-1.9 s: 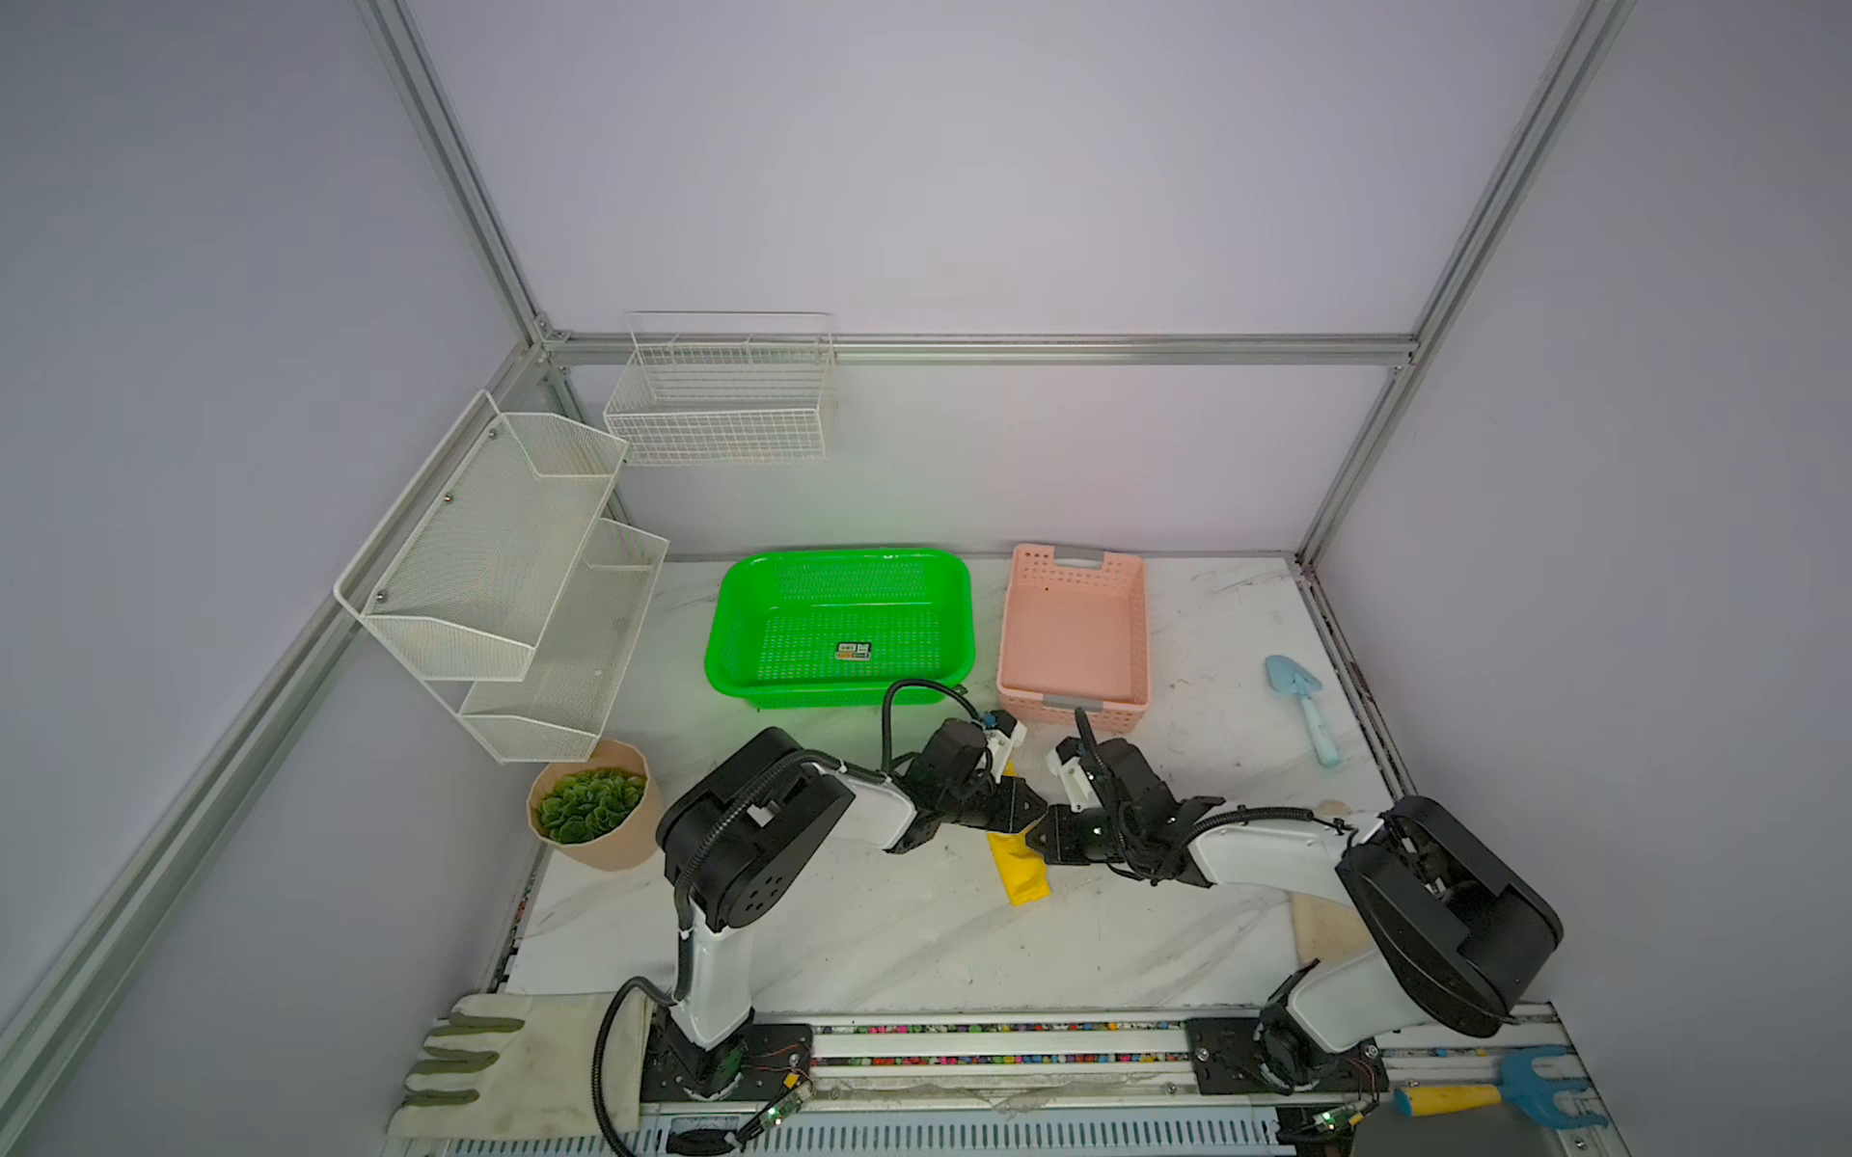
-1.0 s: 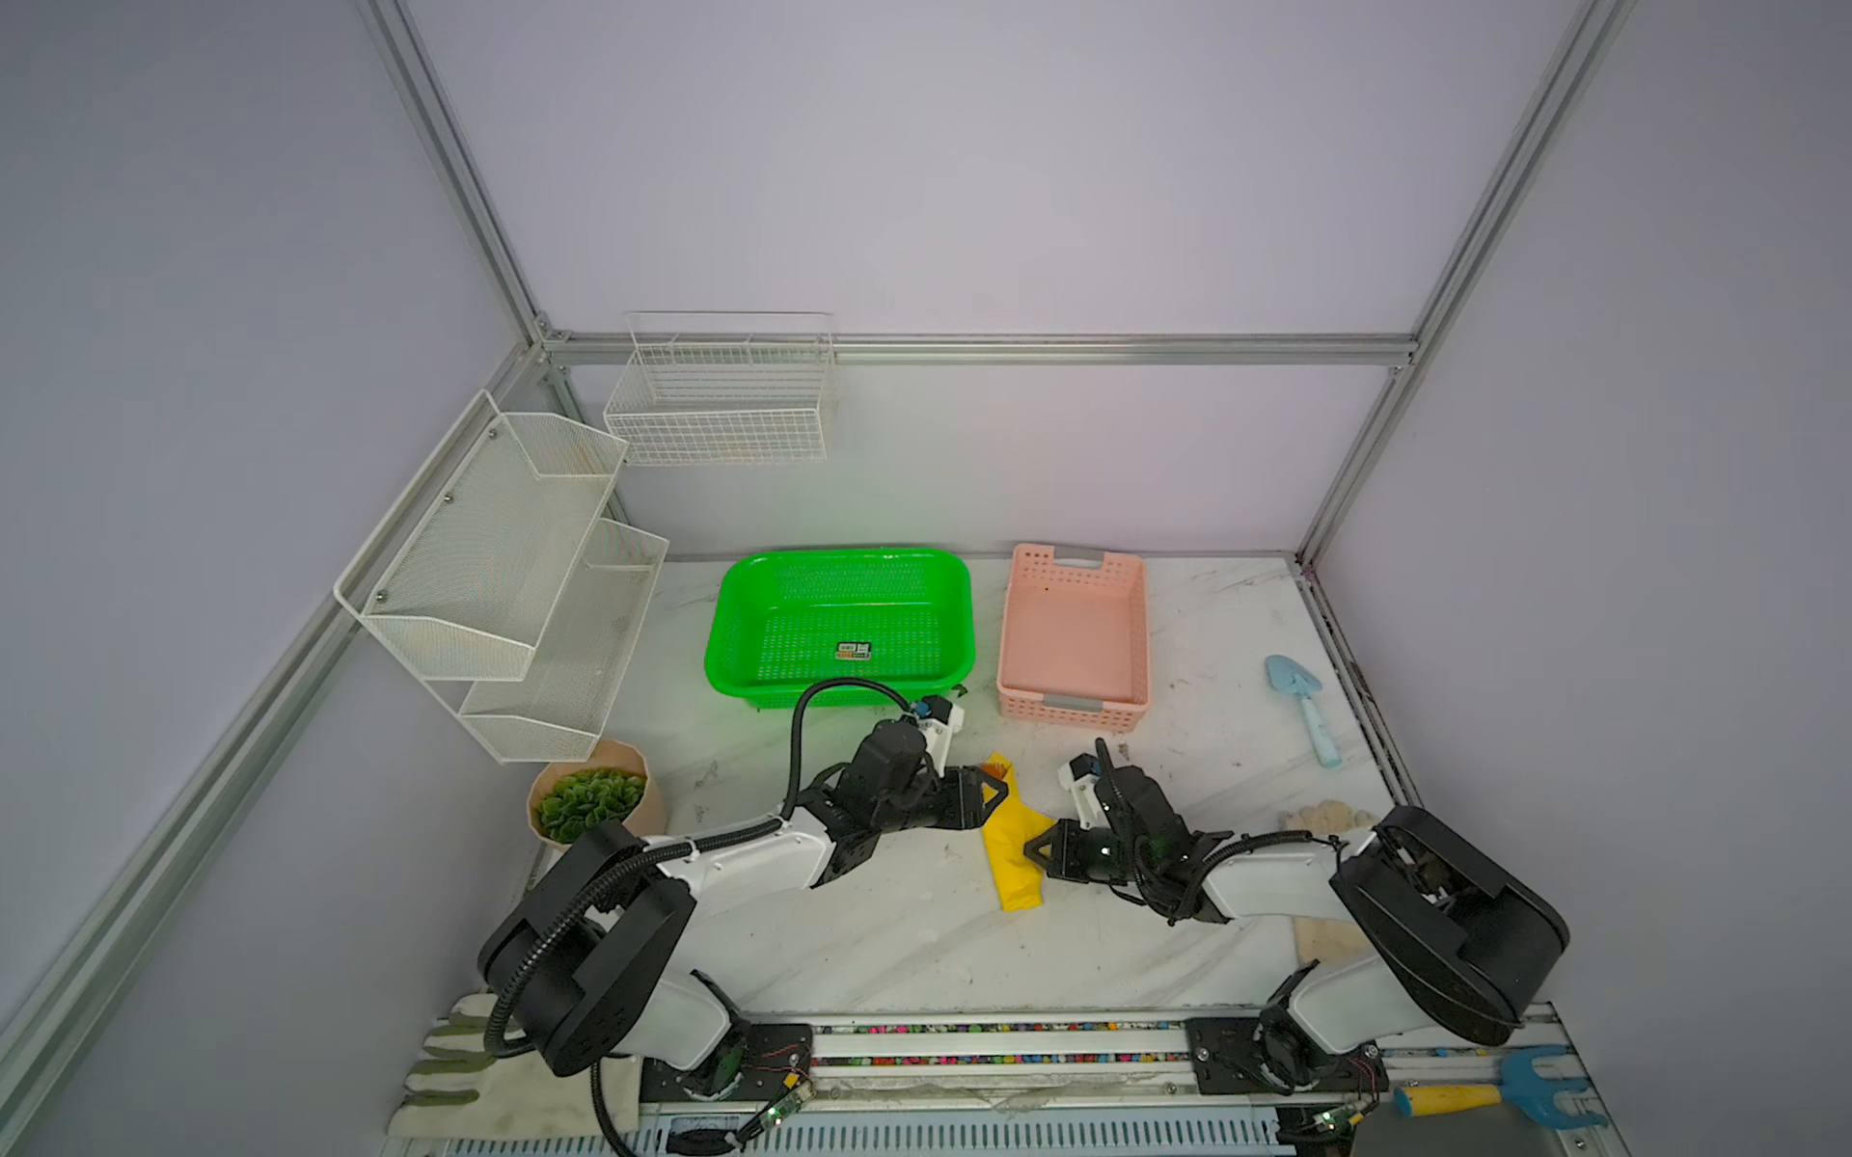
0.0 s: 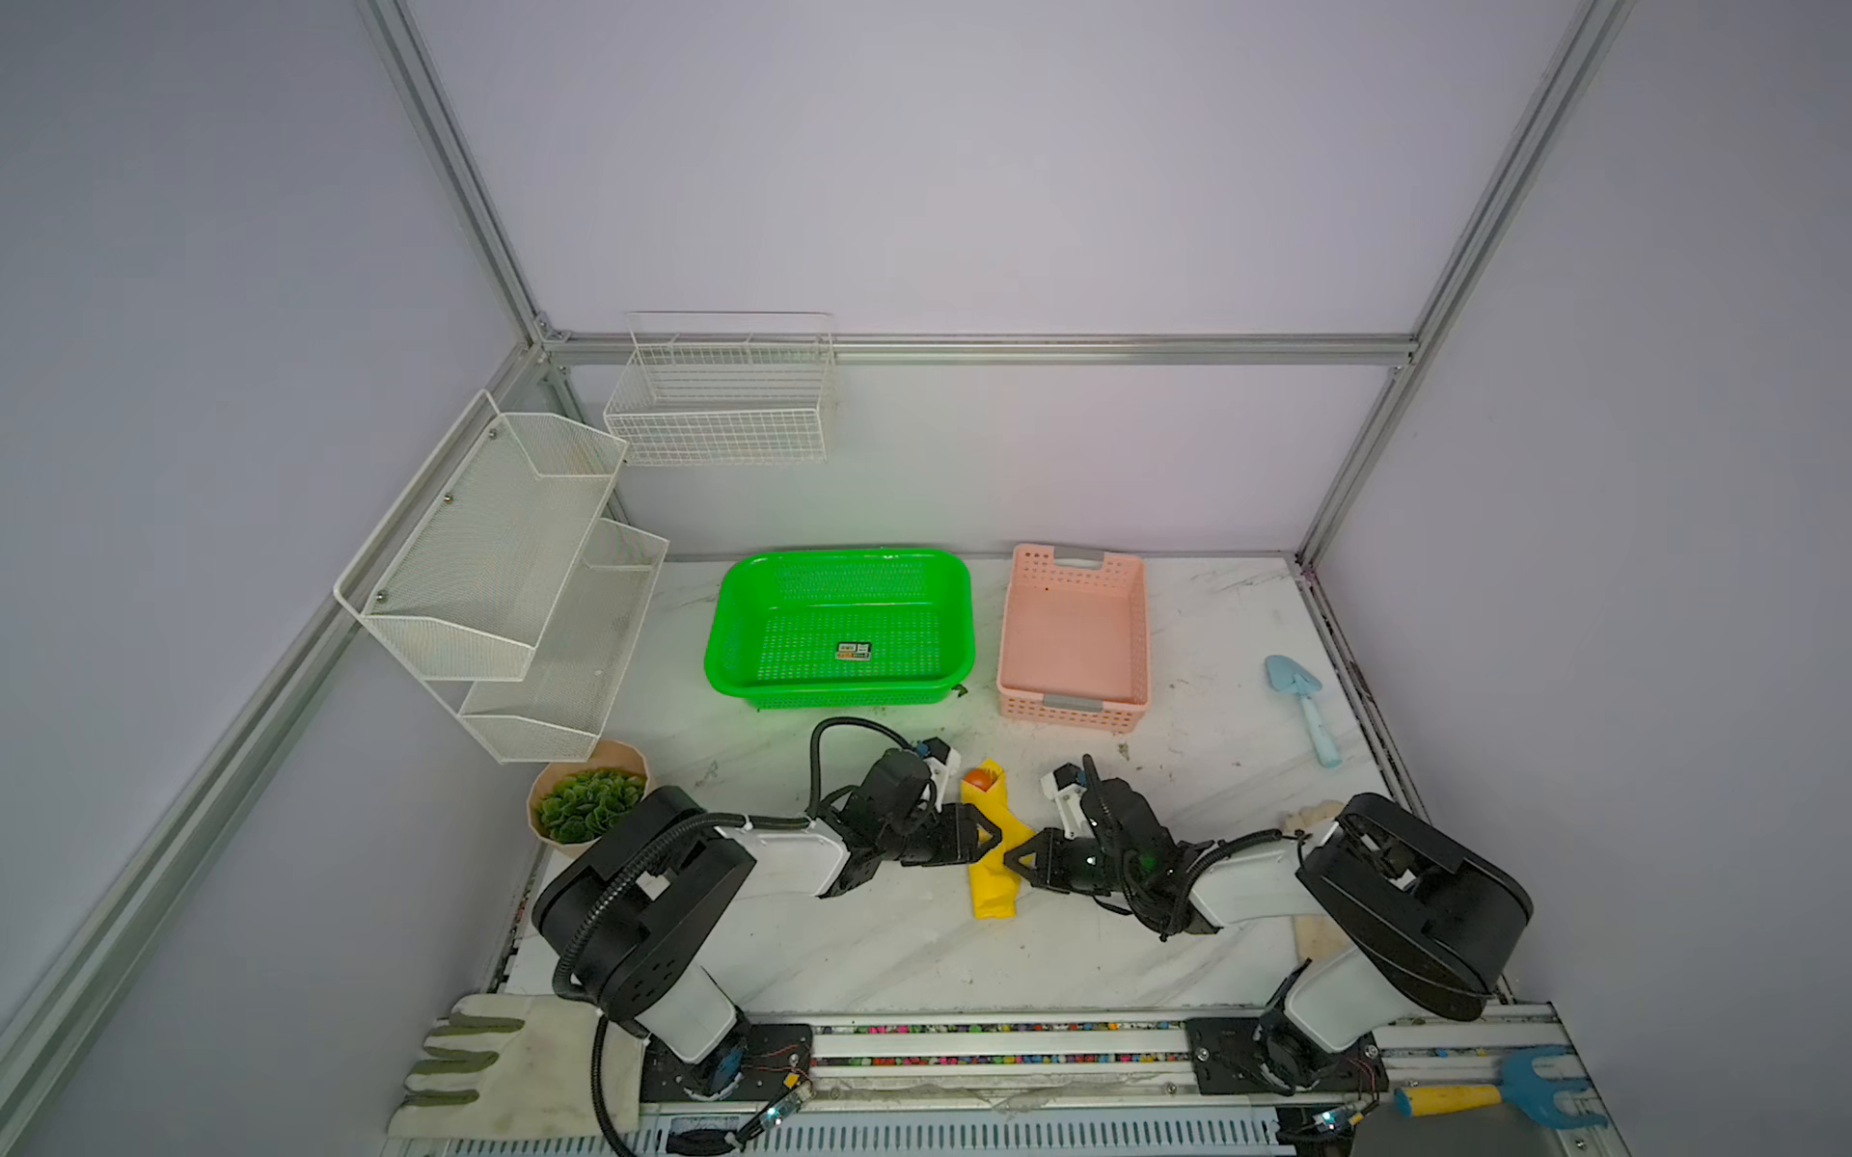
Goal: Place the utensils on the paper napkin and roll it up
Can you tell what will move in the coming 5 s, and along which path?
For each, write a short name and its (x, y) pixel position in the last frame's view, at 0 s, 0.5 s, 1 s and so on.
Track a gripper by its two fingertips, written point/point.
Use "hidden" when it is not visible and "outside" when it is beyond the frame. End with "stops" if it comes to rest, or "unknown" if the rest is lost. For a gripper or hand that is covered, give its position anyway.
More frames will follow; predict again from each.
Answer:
yellow paper napkin: (992, 842) (990, 839) (994, 840) (998, 841) (991, 849) (990, 820) (990, 805) stops
orange spoon: (987, 830) (992, 824) (994, 826) (995, 827) (986, 837) (984, 806) (982, 790) stops
robot's left gripper: (973, 843)/(1000, 839) (989, 840)/(1012, 836) (994, 840)/(1005, 837) (995, 841)/(1000, 840) (988, 846)/(991, 845) (985, 815)/(988, 815) (984, 803)/(987, 803) (989, 807)/(991, 808) (995, 809)/(997, 810) stops
robot's right gripper: (1009, 861)/(1010, 861) (1001, 859)/(1002, 860) (1004, 861)/(1005, 861) (1016, 866)/(1022, 867) (1022, 831)/(1042, 835) (1014, 781)/(1043, 783) (1010, 782)/(1043, 773) (998, 797)/(1020, 782) (997, 787)/(1001, 782) stops

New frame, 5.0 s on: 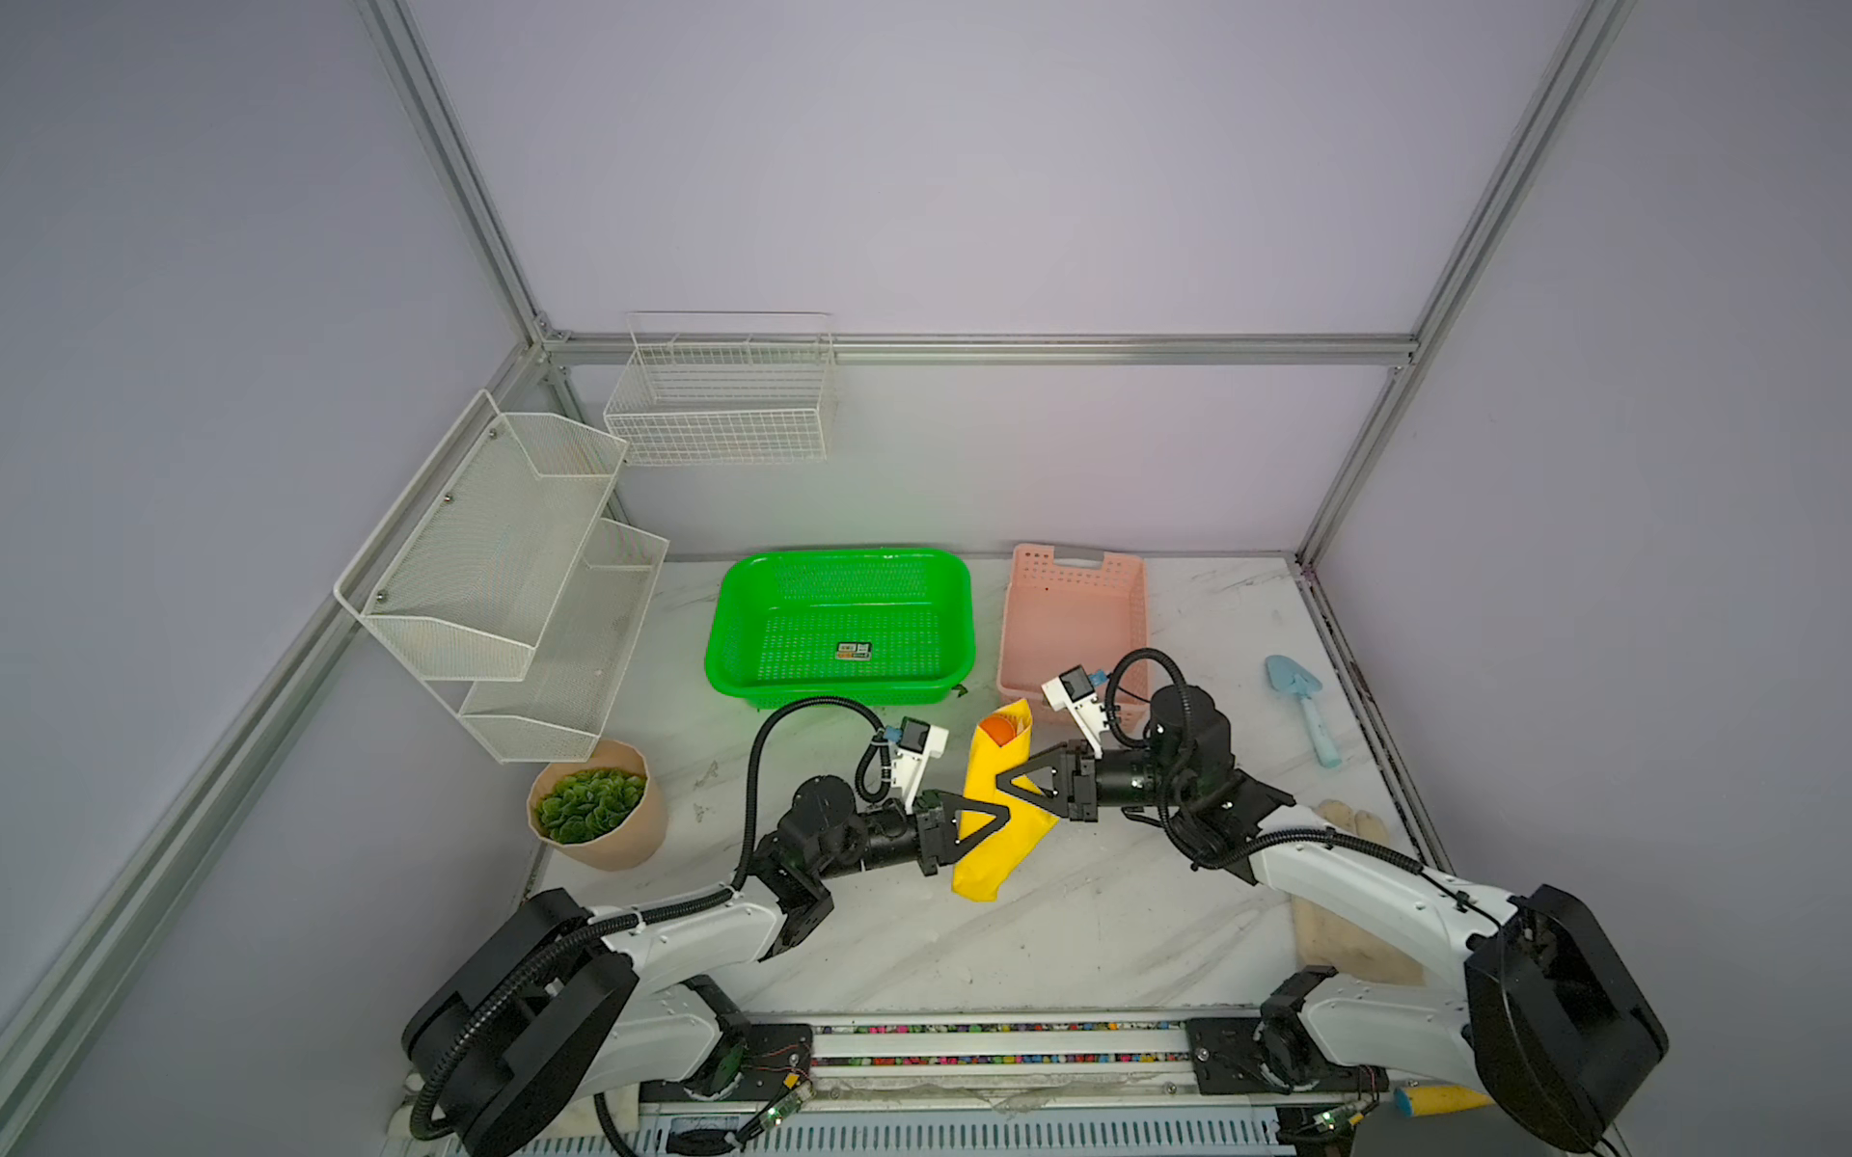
yellow paper napkin: (998, 804) (990, 790) (978, 784) stops
orange spoon: (990, 793) (981, 781) stops
robot's left gripper: (1004, 812)/(1007, 814) (994, 801)/(997, 802) (983, 793)/(986, 794) (980, 790)/(982, 791) (980, 790)/(983, 791) (979, 789)/(981, 790) (971, 786)/(974, 788) (976, 788)/(979, 789) stops
robot's right gripper: (998, 782)/(1000, 778) (1029, 749)/(1044, 730) (1010, 797)/(1027, 777) (987, 794)/(1006, 779) (983, 795)/(1007, 783) (992, 789)/(1019, 777) (978, 793)/(1000, 778) (965, 794)/(988, 779) (965, 782)/(985, 769) (967, 771)/(978, 764) (972, 768)/(975, 765)

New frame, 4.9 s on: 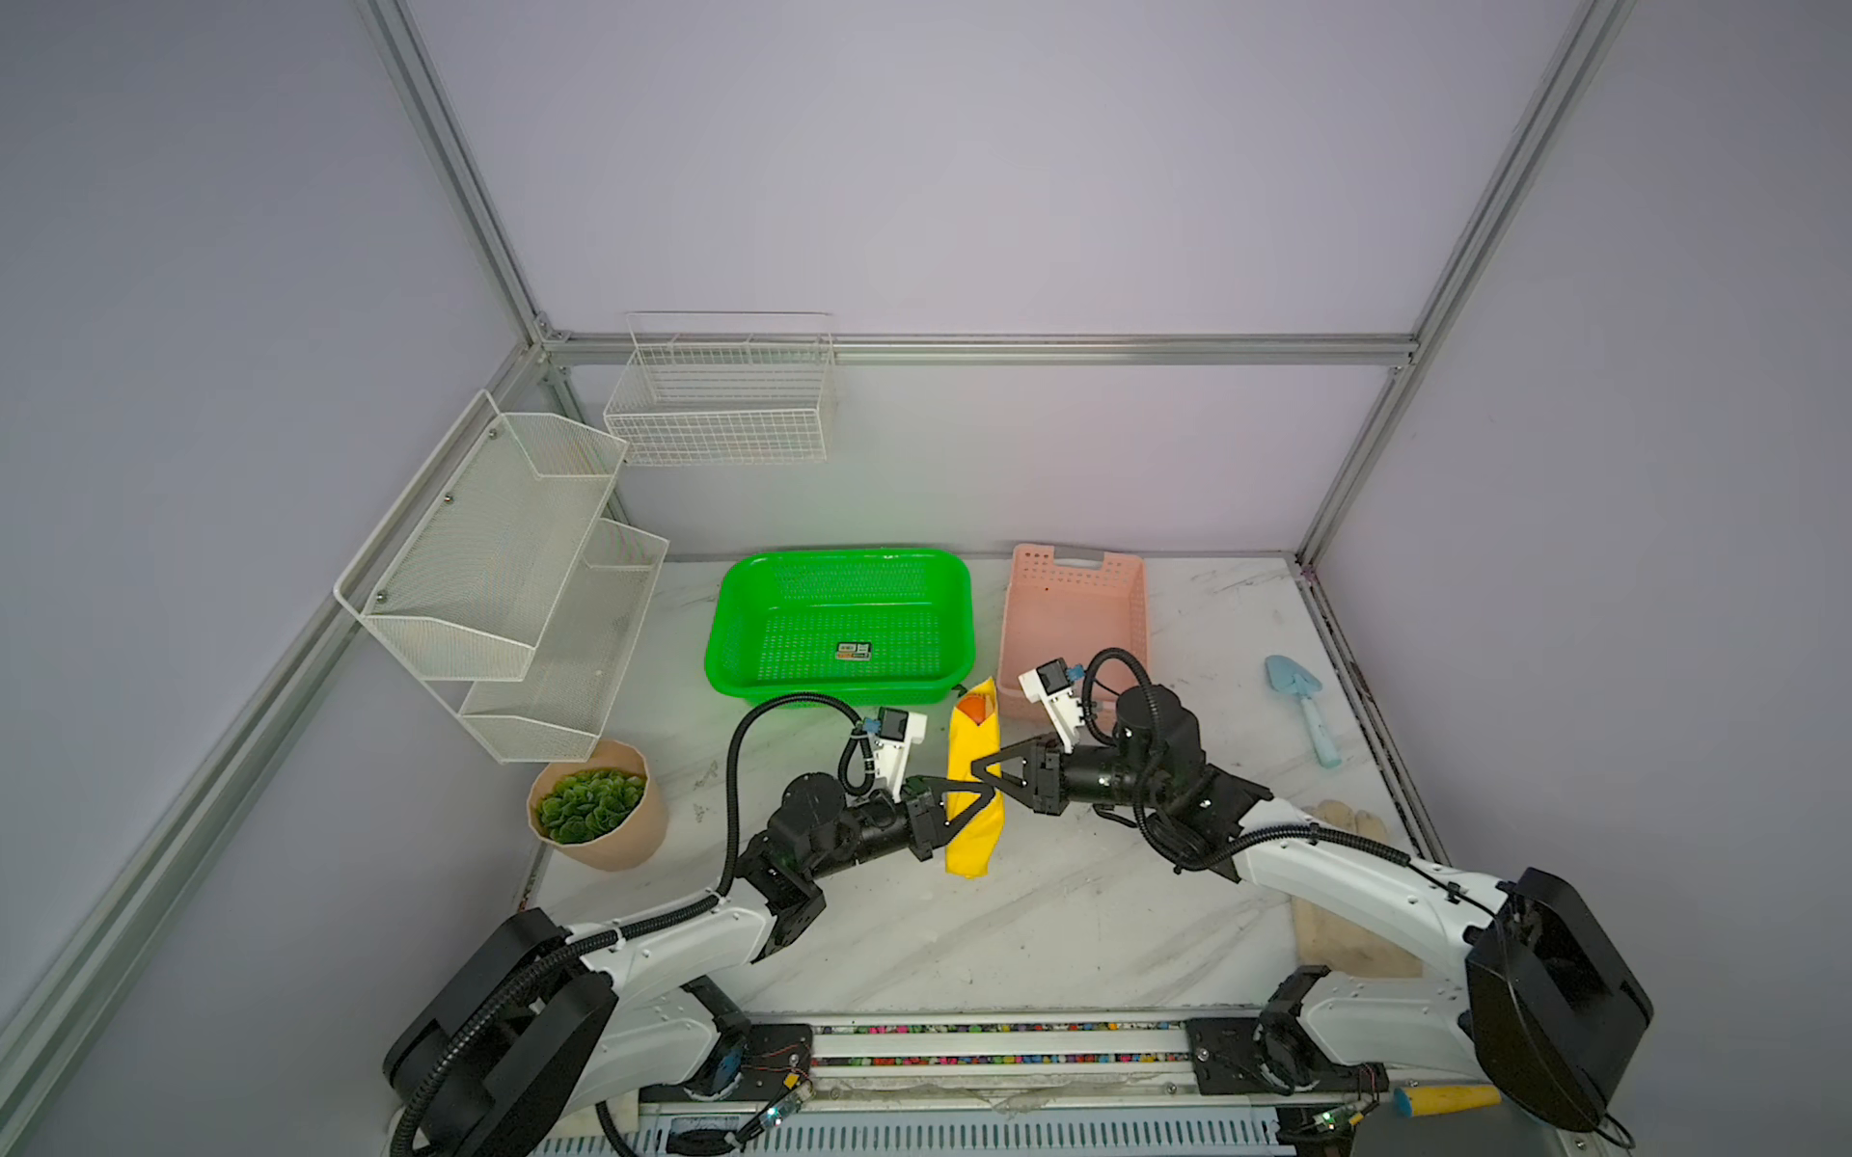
robot's left gripper: (990, 790)/(992, 791) (989, 791)/(999, 798) (984, 785)/(994, 796) (987, 767)/(997, 778) (989, 759)/(993, 764) (990, 760)/(992, 763) (992, 758)/(994, 760) (984, 750)/(985, 751) (979, 747)/(981, 749) (970, 739)/(973, 740) (967, 734)/(970, 735)
robot's right gripper: (972, 768)/(976, 766) (970, 771)/(972, 769) (973, 777)/(975, 775) (971, 787)/(973, 785) (971, 792)/(973, 789) (971, 793)/(973, 789) (970, 798)/(977, 787) (1002, 786)/(1013, 772) (1016, 776)/(1033, 757) (978, 812)/(1002, 785) (960, 810)/(989, 782)

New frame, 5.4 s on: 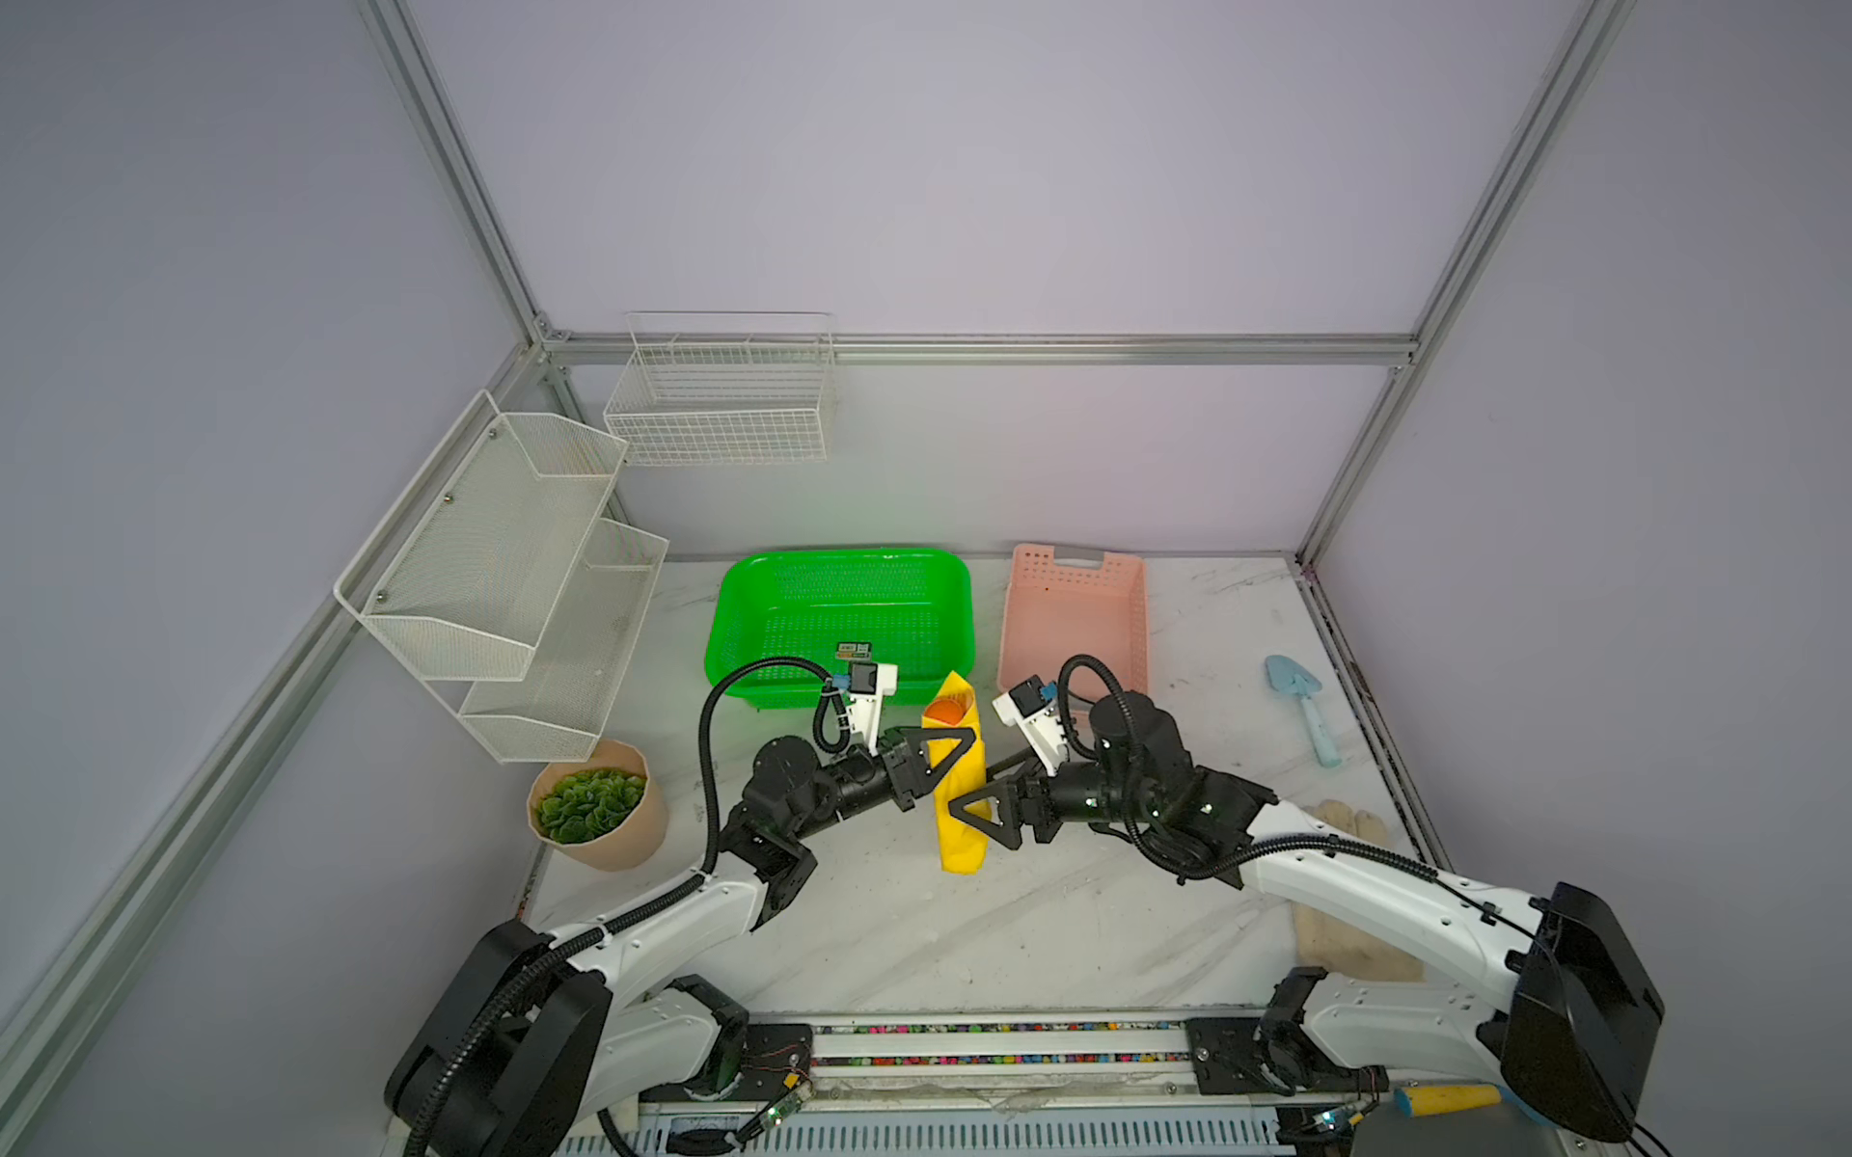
robot's right gripper: (951, 808)/(979, 779) (941, 804)/(960, 781) (934, 797)/(946, 779) (933, 789)/(936, 785) (932, 798)/(934, 794) (937, 804)/(937, 800) (929, 801)/(929, 796) (929, 805)/(930, 800) (939, 814)/(942, 797) (941, 810)/(942, 803) (948, 822)/(948, 820)

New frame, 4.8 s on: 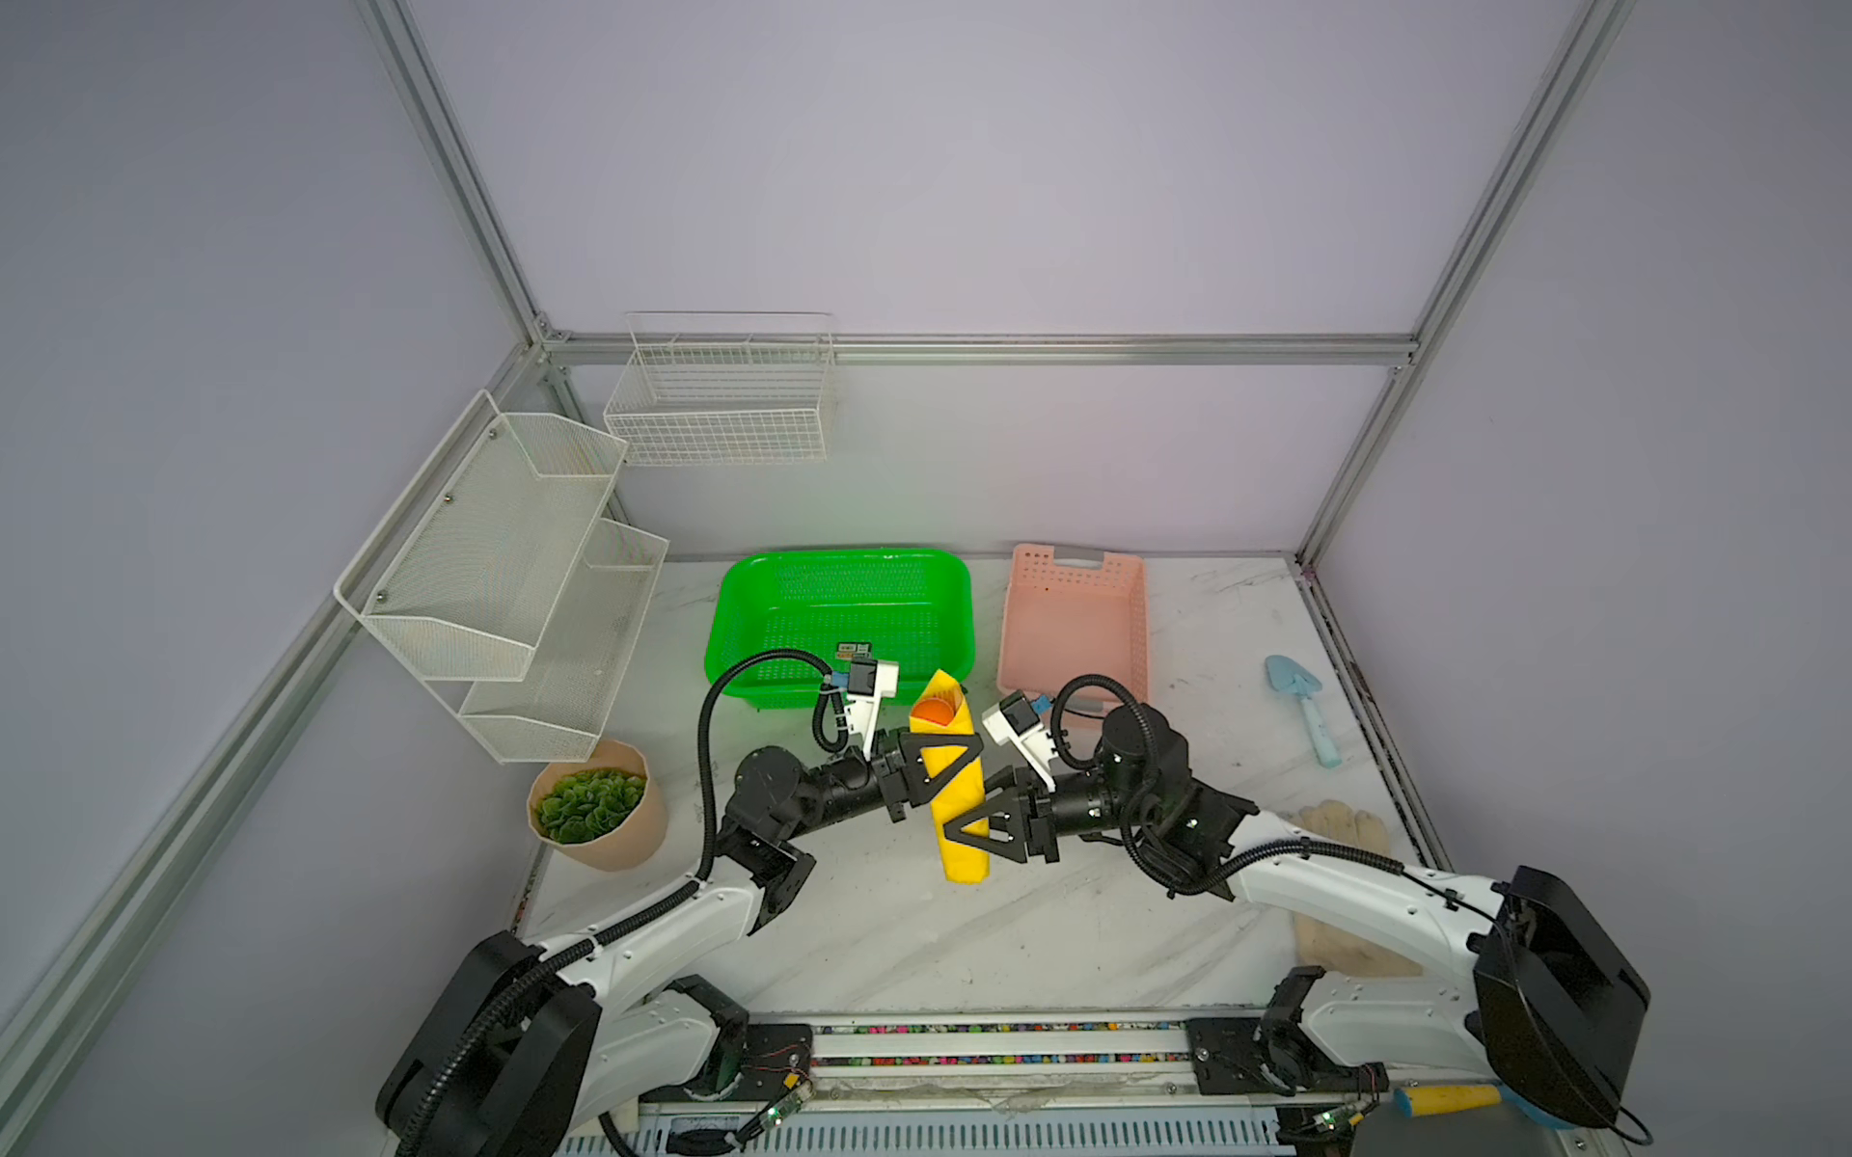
yellow paper napkin: (952, 775) (952, 773) (954, 770) (953, 766) (952, 760) (951, 754) (949, 749) stops
orange spoon: (949, 767) (949, 764) (949, 761) (949, 757) (949, 751) (948, 745) (946, 740) stops
robot's left gripper: (978, 739)/(979, 741) (979, 736)/(980, 738) (981, 735)/(982, 737) (982, 729)/(982, 731) (982, 724)/(983, 726) (980, 720)/(981, 722) (976, 711)/(977, 713) stops
robot's right gripper: (946, 832)/(947, 816) (948, 831)/(948, 818) (949, 831)/(949, 828) (948, 844)/(948, 841) (945, 851)/(945, 849) (947, 863)/(946, 846) (965, 779)/(968, 752) (948, 774)/(947, 759) (940, 783)/(937, 771) (935, 775)/(929, 758) (929, 766)/(926, 758)

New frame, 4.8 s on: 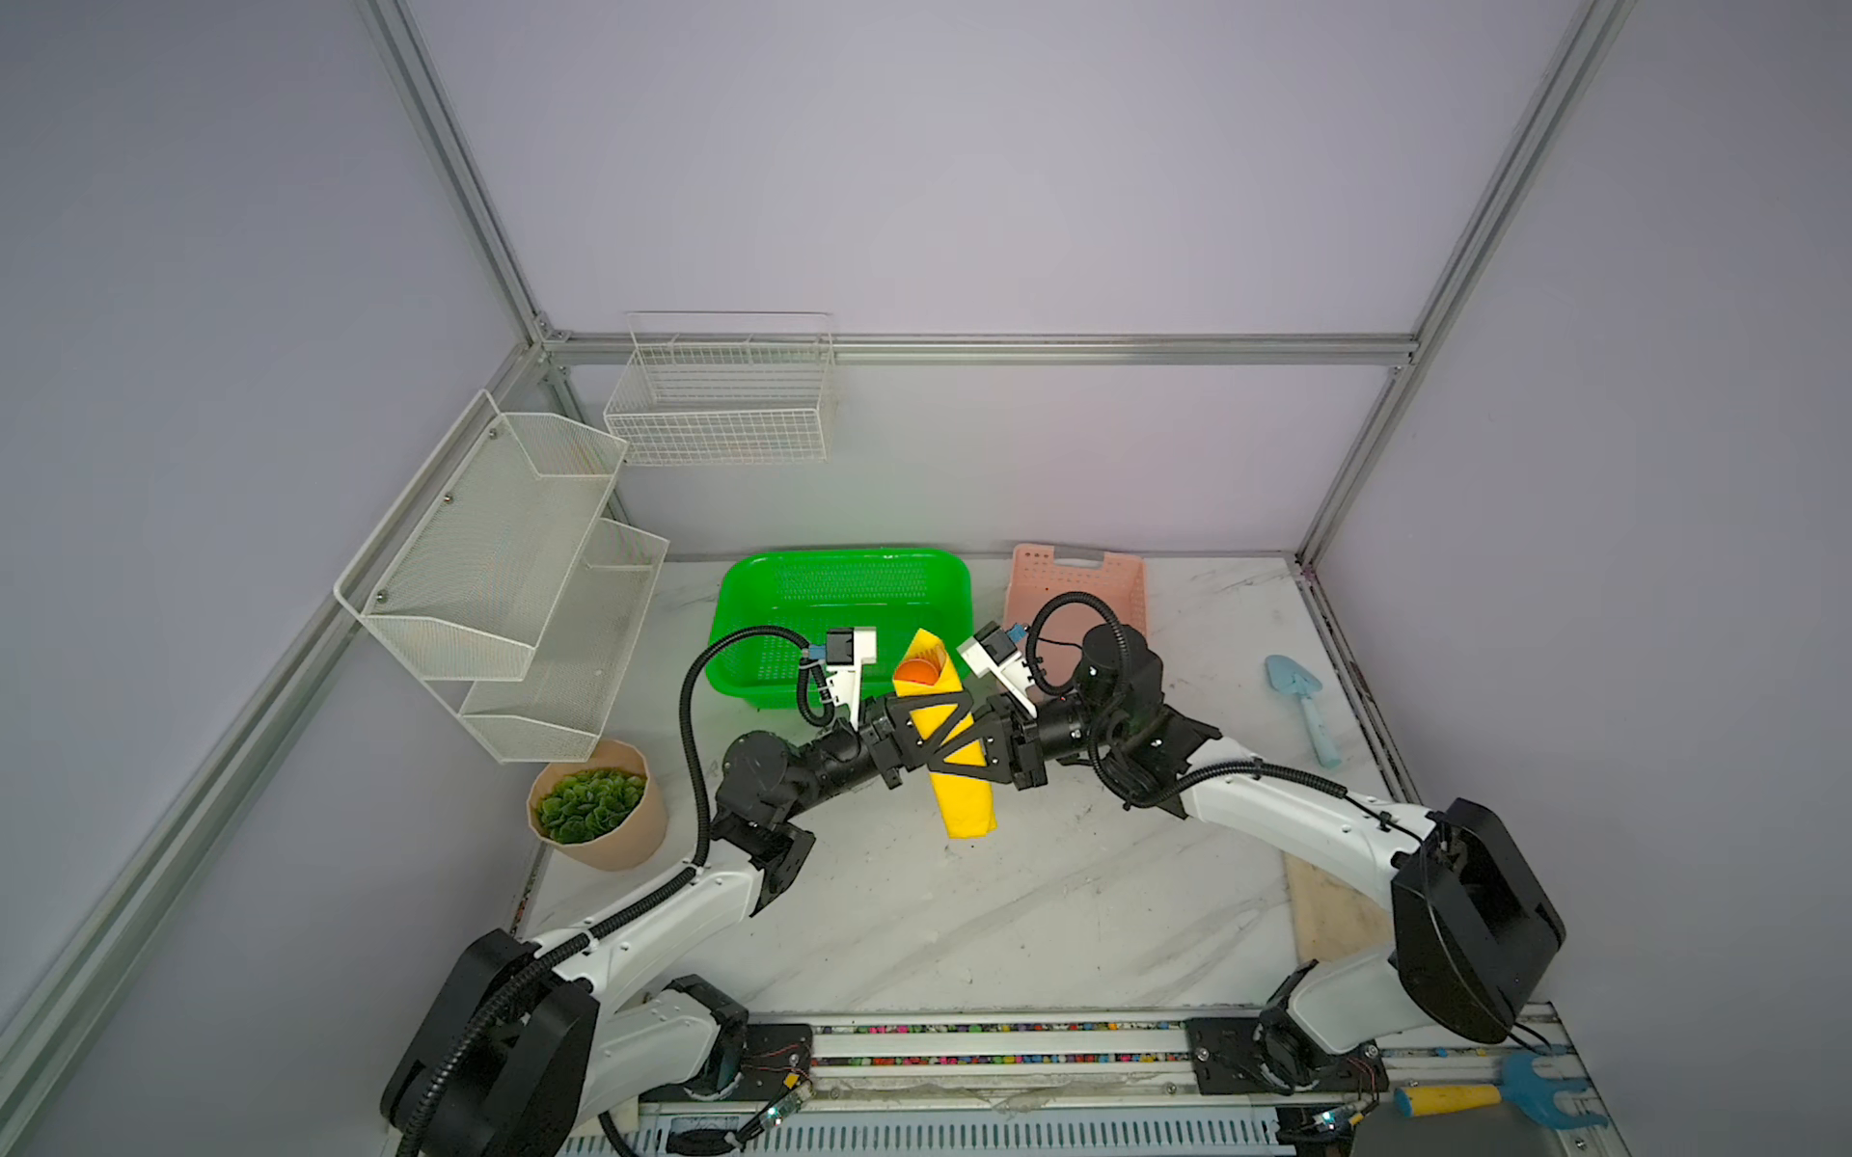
robot's right gripper: (928, 763)/(926, 759) (929, 766)/(926, 758) (928, 786)/(923, 769) (931, 795)/(926, 780) (933, 805)/(932, 802) (942, 824)/(940, 812) (940, 837)/(939, 834) (941, 838)/(940, 833) (953, 840)/(952, 837) stops

